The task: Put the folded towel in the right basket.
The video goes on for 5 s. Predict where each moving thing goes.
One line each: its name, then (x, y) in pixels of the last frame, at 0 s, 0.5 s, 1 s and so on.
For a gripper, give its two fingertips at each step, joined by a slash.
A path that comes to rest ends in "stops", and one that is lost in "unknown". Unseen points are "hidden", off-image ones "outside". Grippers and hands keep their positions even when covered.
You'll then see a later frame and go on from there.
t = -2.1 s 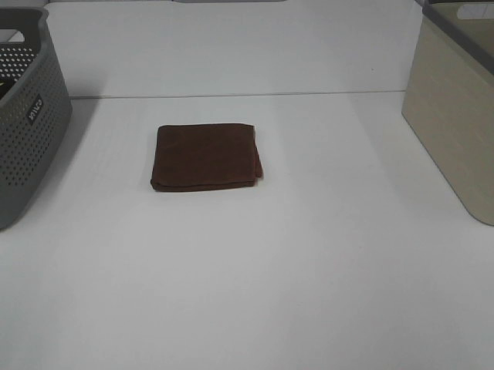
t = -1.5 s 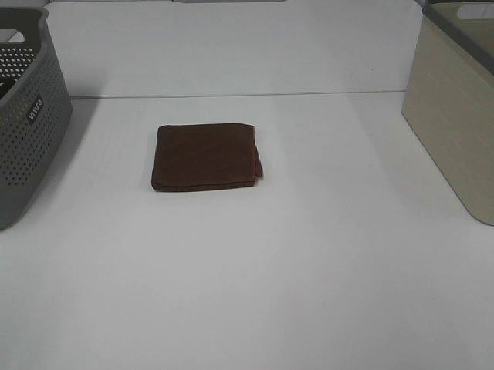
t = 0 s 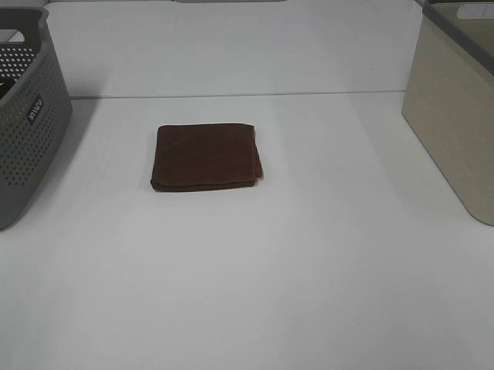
black robot gripper: outside outside outside outside outside outside outside outside (246, 112)/(289, 124) (247, 129)/(283, 148) (244, 141)/(279, 161)

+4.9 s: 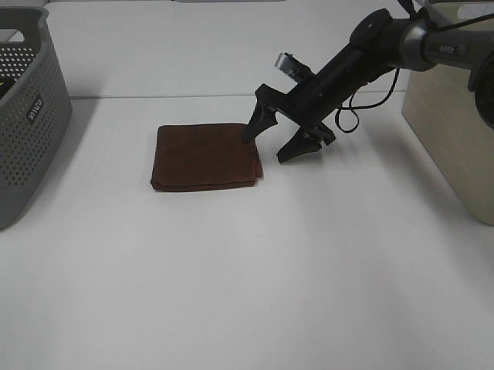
folded brown towel: (206, 156) (206, 156) (206, 156) (216, 136) (235, 103) (287, 35) (404, 5) hidden hidden hidden hidden
black robot gripper: (245, 141)/(280, 160) (236, 146)/(268, 159) (234, 154)/(252, 158) (239, 130)/(248, 130) (240, 83)/(247, 83) outside outside outside outside outside outside

